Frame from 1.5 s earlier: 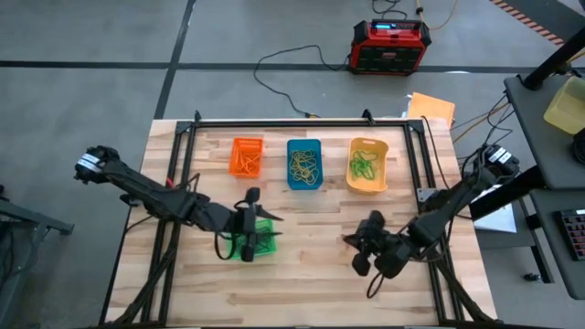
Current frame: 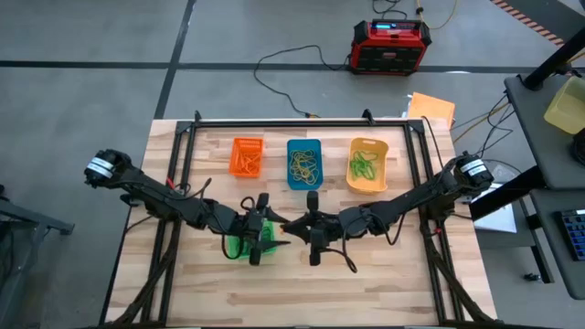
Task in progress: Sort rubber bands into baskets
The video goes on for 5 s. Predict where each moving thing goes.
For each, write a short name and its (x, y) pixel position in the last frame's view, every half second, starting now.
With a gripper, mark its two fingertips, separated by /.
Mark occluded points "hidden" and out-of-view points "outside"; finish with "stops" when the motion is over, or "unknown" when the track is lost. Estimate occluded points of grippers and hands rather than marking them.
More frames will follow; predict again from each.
orange rubber band: (282, 230) (282, 229) (267, 200) (251, 170) (246, 160) stops
robot's left gripper: (293, 225)/(291, 243) (291, 231)/(291, 232) (278, 195)/(278, 195) (248, 147)/(248, 147) (245, 149)/(246, 150) (248, 150)/(251, 154) (217, 167)/(217, 175) (220, 180)/(220, 185) (230, 190)/(230, 195) stops
robot's right gripper: (281, 228)/(281, 228) (282, 228)/(282, 225) (293, 199)/(297, 187) (300, 188)/(306, 177) (302, 183)/(307, 173) (303, 193)/(307, 182) (336, 179)/(340, 167) (377, 176)/(379, 164) (380, 186)/(381, 178) stops

